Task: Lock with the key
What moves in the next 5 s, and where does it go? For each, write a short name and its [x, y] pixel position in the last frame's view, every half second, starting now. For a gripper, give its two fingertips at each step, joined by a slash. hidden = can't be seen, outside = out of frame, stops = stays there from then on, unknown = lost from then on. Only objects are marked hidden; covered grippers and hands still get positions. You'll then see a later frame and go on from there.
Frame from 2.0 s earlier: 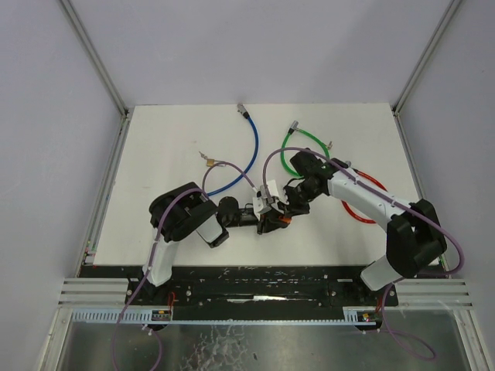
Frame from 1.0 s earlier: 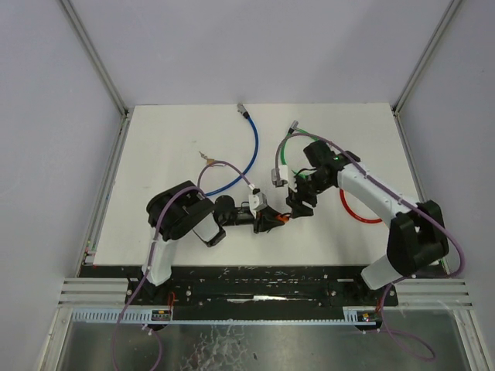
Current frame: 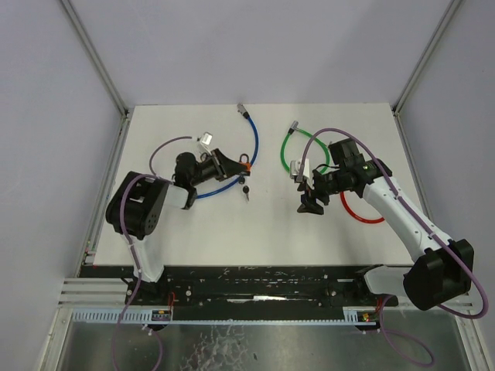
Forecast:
orange padlock: [244, 163] [201, 154] [172, 153] [169, 154] hidden hidden [168, 152] stops
black-headed padlock keys: [244, 188] [209, 175] [187, 168] [178, 169] [175, 166] stops
blue cable lock: [231, 161] [231, 161] [231, 161] [231, 161] [231, 161] [231, 161] [231, 161] [231, 161] [231, 161] [229, 166] [232, 181]
silver cable lock keys: [239, 107] [239, 107] [239, 107] [239, 107] [239, 107] [239, 107] [239, 107] [239, 107] [239, 107] [238, 109] [241, 124]
robot's left gripper: [244, 165]/[246, 164] [198, 155]/[200, 152] [172, 153]/[174, 149] [161, 156]/[165, 147] [162, 147]/[178, 134] [175, 151]/[195, 144] [223, 152]/[245, 154] [238, 163]/[249, 166] [241, 169]/[248, 171] [244, 171]/[245, 172] [244, 193]/[246, 194]
robot's right gripper: [298, 210]/[298, 191] [298, 210]/[298, 191] [298, 210]/[298, 191] [298, 211]/[298, 192] [297, 210]/[297, 190] [298, 206]/[299, 187] [299, 199]/[304, 182] [299, 190]/[310, 180] stops

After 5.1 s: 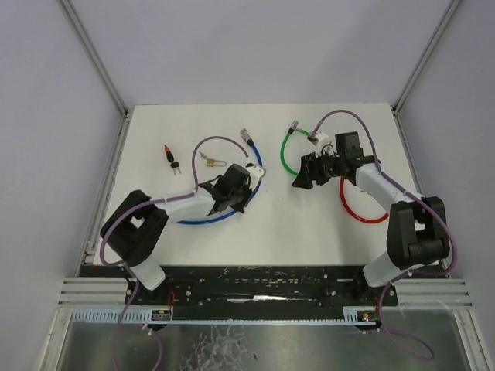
blue cable lock: [234, 188] [243, 195] [248, 198] [248, 200] [251, 193] [272, 150] [286, 117] [289, 112] [281, 117] [269, 121] [261, 127]
silver cable lock keys: [243, 131] [256, 139] [260, 143] [261, 145] [256, 133] [261, 68] [260, 22] [251, 14] [239, 23] [227, 33] [220, 43]
robot's left gripper: [246, 203]/[247, 204] [250, 211]/[252, 212] [253, 213]/[254, 215] [257, 216]/[258, 217] [251, 200]/[262, 210] [243, 165]/[260, 183] [258, 98]/[268, 127] [283, 60]/[279, 78] [285, 63]/[280, 75] [283, 76]/[282, 79] [271, 69]/[272, 70]
robot's right gripper: [293, 185]/[304, 179] [274, 176]/[286, 173] [270, 176]/[281, 178] [270, 178]/[271, 178] [274, 163]/[274, 163] [288, 111]/[288, 111] [297, 79]/[297, 79] [298, 83]/[298, 83] [278, 99]/[278, 99] [277, 112]/[273, 105] [281, 151]/[284, 122]

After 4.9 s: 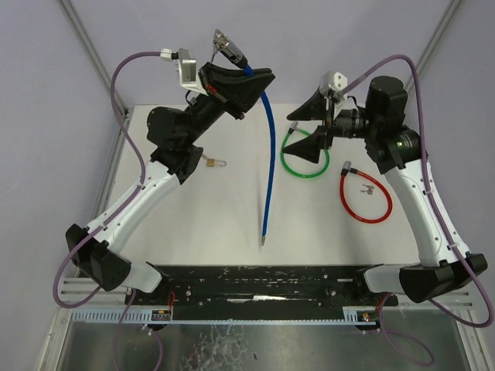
blue cable lock: [259, 125] [275, 144] [276, 149] [292, 164] [289, 159] [282, 156] [253, 128] [267, 133] [271, 134] [276, 139] [275, 142]
silver cable lock keys: [216, 42] [251, 50] [261, 56] [296, 68] [291, 61] [283, 57] [256, 37] [283, 27] [296, 36] [304, 41] [294, 49]
robot's left gripper: [269, 68]/[271, 70] [282, 86]/[284, 87] [282, 92]/[288, 96] [279, 112]/[285, 125] [293, 110]/[294, 113] [280, 106]/[281, 107] [255, 83]/[256, 85] [274, 76]/[274, 77] [285, 85]/[285, 85] [289, 90]/[288, 90] [287, 91]/[287, 92]
robot's right gripper: [282, 148]/[286, 118] [265, 136]/[267, 118] [264, 129]/[264, 128] [272, 140]/[272, 139] [271, 143]/[271, 141] [271, 152]/[269, 134] [284, 177]/[282, 145] [288, 218]/[273, 195] [278, 229]/[259, 218] [271, 230]/[256, 226] [259, 228]/[258, 227]

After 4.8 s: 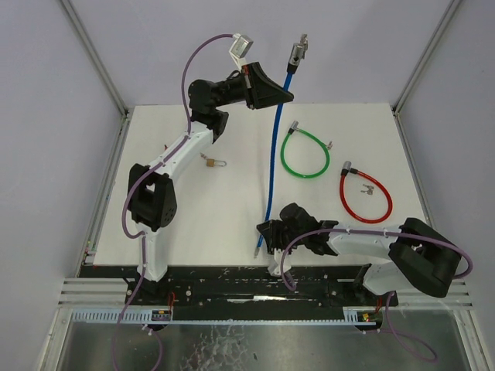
blue cable lock: [277, 140] [270, 147] [261, 156] [259, 177] [258, 183] [258, 185] [259, 188] [259, 191] [260, 194] stops
silver cable lock keys: [304, 43] [272, 61] [246, 96] [253, 131] [253, 143] [257, 149] [260, 152] [264, 159] [272, 164] [281, 169] [285, 172]
robot's left gripper: [288, 91]/[288, 91] [273, 98]/[273, 99] [247, 131]/[248, 132] [244, 157]/[245, 159] [239, 168]/[240, 169] [242, 173]/[243, 174] [243, 176]/[244, 178] [242, 179]/[244, 181] [248, 184]/[249, 186] [250, 188]/[251, 190] [252, 185]/[253, 187]
robot's right gripper: [261, 229]/[257, 228] [257, 228]/[255, 227] [267, 198]/[266, 194] [269, 191]/[269, 189] [266, 193]/[266, 191] [267, 191]/[267, 189] [267, 191]/[267, 189] [269, 194]/[269, 192] [273, 193]/[274, 191] [273, 200]/[274, 198] [272, 192]/[273, 190]

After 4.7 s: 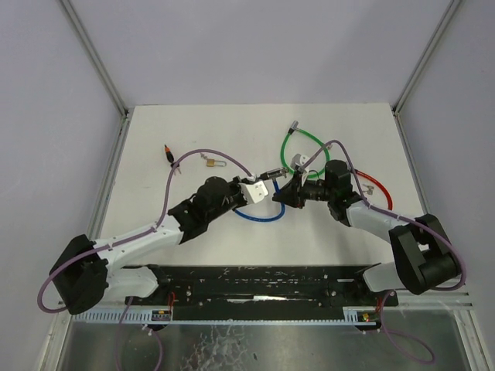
robot's right gripper: [272, 197]/[273, 195] [273, 192]/[273, 190] [274, 197]/[275, 195] [276, 196]/[277, 192] [280, 199]/[281, 191] [291, 202]/[292, 188] [307, 184]/[309, 168] [300, 166]/[303, 158] [292, 174]/[295, 170] [291, 177]/[293, 175] [292, 176]/[292, 176]

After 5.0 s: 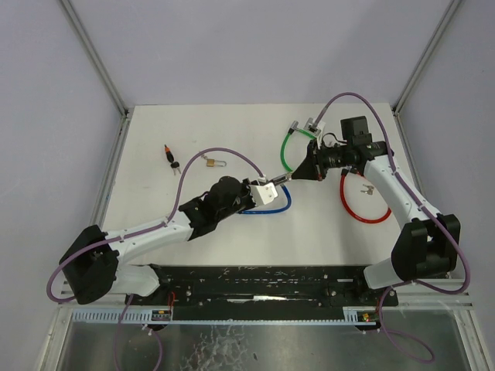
silver cable lock keys: [292, 176] [292, 181] [292, 182] [294, 181] [294, 180] [295, 180] [295, 178] [293, 172] [295, 164] [300, 179] [295, 170]
robot's left gripper: [257, 190]/[258, 192] [257, 193]/[258, 195] [257, 194]/[257, 196] [258, 192]/[259, 194] [259, 192]/[260, 194] [259, 192]/[260, 194] [259, 190]/[259, 192] [261, 181]/[261, 183] [263, 180]/[263, 182] [265, 182]/[265, 184] [262, 186]/[262, 188]
robot's right gripper: [292, 176]/[292, 176] [293, 184]/[293, 184] [293, 183]/[293, 180] [304, 188]/[303, 173] [296, 185]/[294, 172] [294, 182]/[294, 178] [295, 179]/[295, 179] [294, 171]/[294, 171] [297, 162]/[297, 162] [301, 179]/[301, 179] [299, 166]/[299, 166]

